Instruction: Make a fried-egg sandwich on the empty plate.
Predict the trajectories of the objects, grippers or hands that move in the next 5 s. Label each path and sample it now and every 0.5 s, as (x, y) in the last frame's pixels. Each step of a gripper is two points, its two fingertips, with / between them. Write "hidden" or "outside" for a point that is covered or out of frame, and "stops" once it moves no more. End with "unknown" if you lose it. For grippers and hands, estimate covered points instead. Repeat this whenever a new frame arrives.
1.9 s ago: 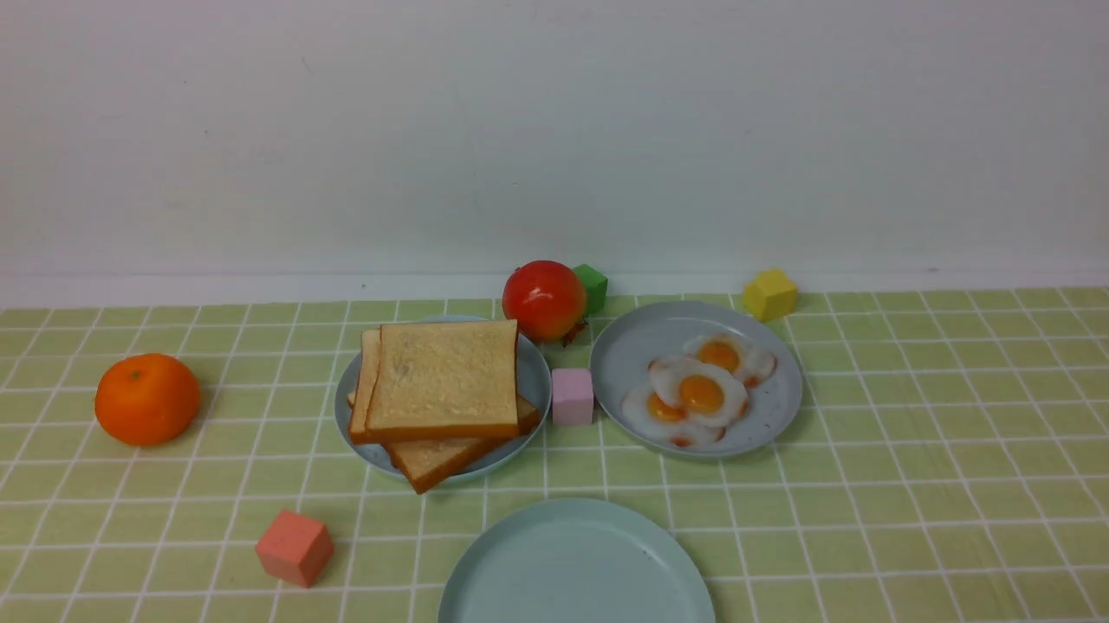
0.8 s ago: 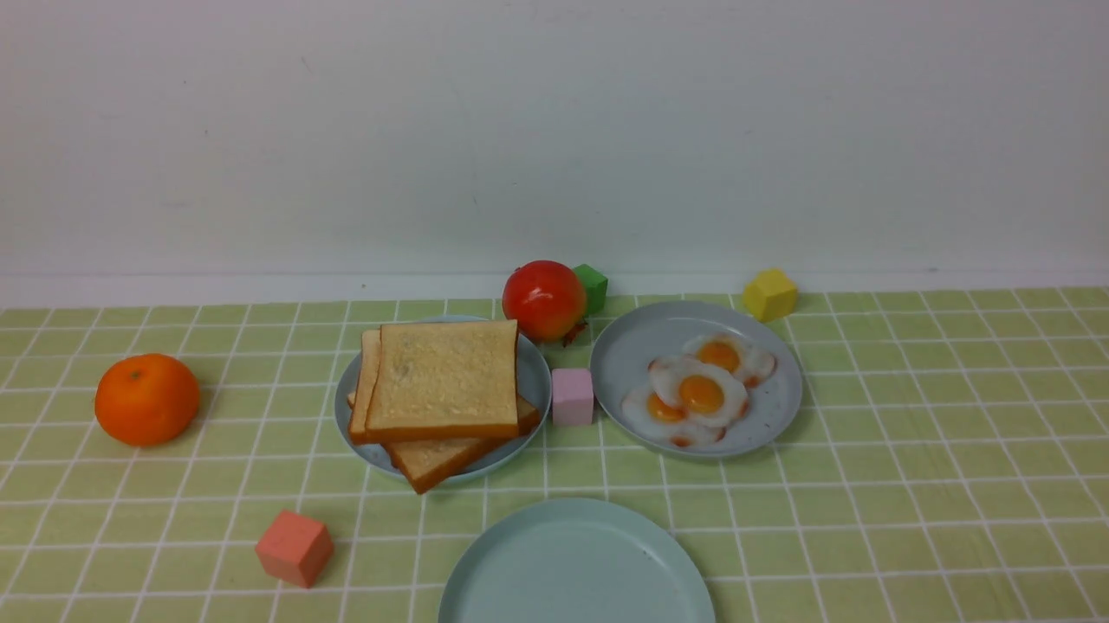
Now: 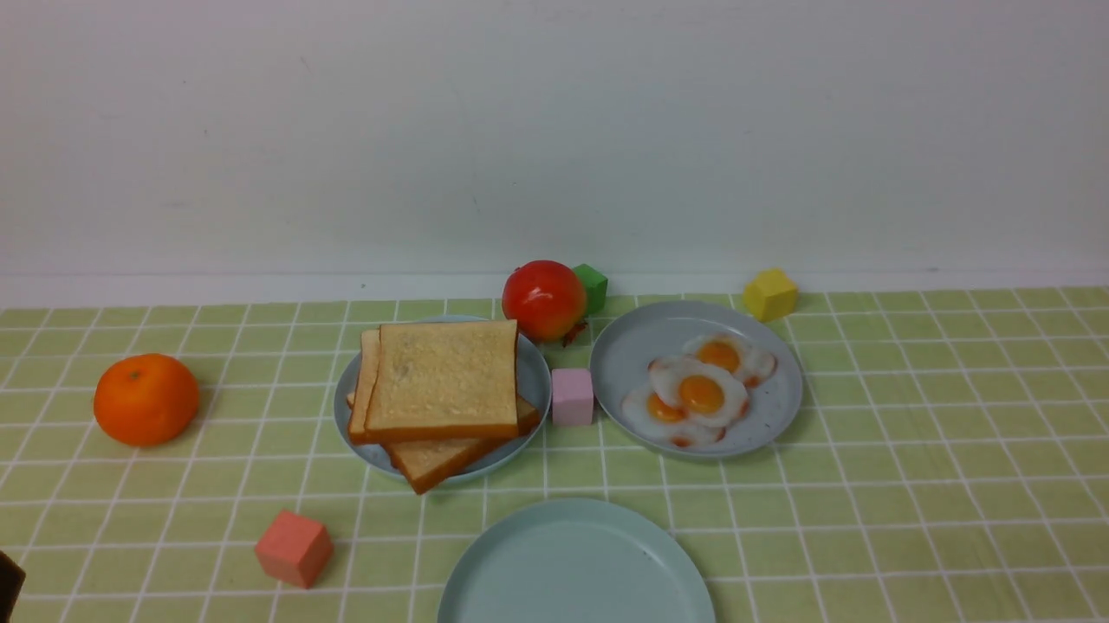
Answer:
toast slice: (444, 379) (444, 379) (444, 379) (444, 379) (444, 379) (445, 381) (594, 540) (583, 561) (571, 582) (567, 590) (567, 590)
robot's left gripper: outside outside (95, 271)/(134, 246) (334, 362)/(367, 345) (367, 389)/(412, 374) (390, 379)/(396, 377) (524, 513)/(531, 511) (502, 561)/(532, 562) (511, 390)/(581, 392) (589, 410)/(589, 410) (581, 410)/(581, 410)
robot's right gripper: outside outside outside (1026, 397)/(1068, 405) (1005, 431)/(1046, 435) (1006, 440)/(1047, 444) (1009, 449)/(1050, 453) (989, 409)/(1030, 414) (798, 362)/(840, 384) (730, 383)/(766, 405) (722, 386)/(751, 406)

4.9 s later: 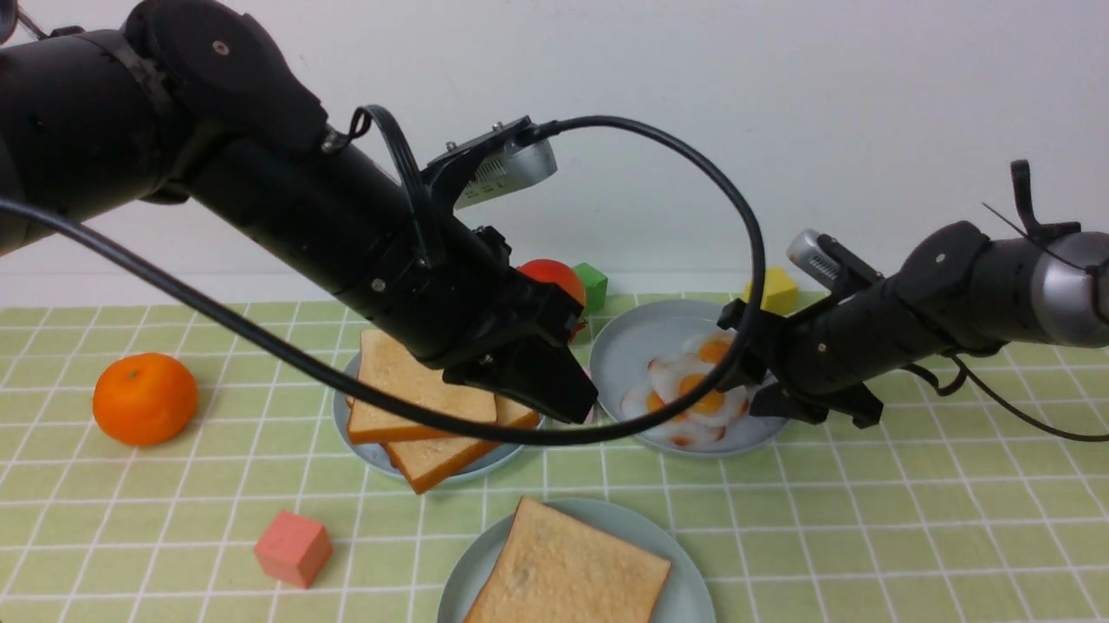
fried egg: (697, 391) (659, 430) (621, 468) (581, 540) (563, 588) (563, 588) (563, 588) (563, 588) hidden hidden hidden
toast slice: (425, 382) (425, 382) (425, 382) (425, 382) (425, 382) (425, 382) (425, 382) (425, 389) (547, 518) (573, 557) (568, 564)
robot's left gripper: (583, 409)/(583, 409) (496, 398)/(496, 398) (238, 557)/(238, 557) (238, 616)/(238, 616) (288, 502)/(290, 501) (337, 394)/(341, 392) (336, 405)/(375, 382) (364, 405)/(366, 405) (469, 534)/(471, 533) (478, 594)/(498, 589) outside
robot's right gripper: (720, 385)/(753, 408) (737, 393)/(748, 401) (763, 291)/(772, 296) (601, 526)/(610, 525) (656, 491)/(723, 475) (780, 497)/(821, 458) (799, 608)/(799, 608) (797, 608)/(798, 607) (797, 609)/(798, 606) (830, 545)/(836, 541) outside

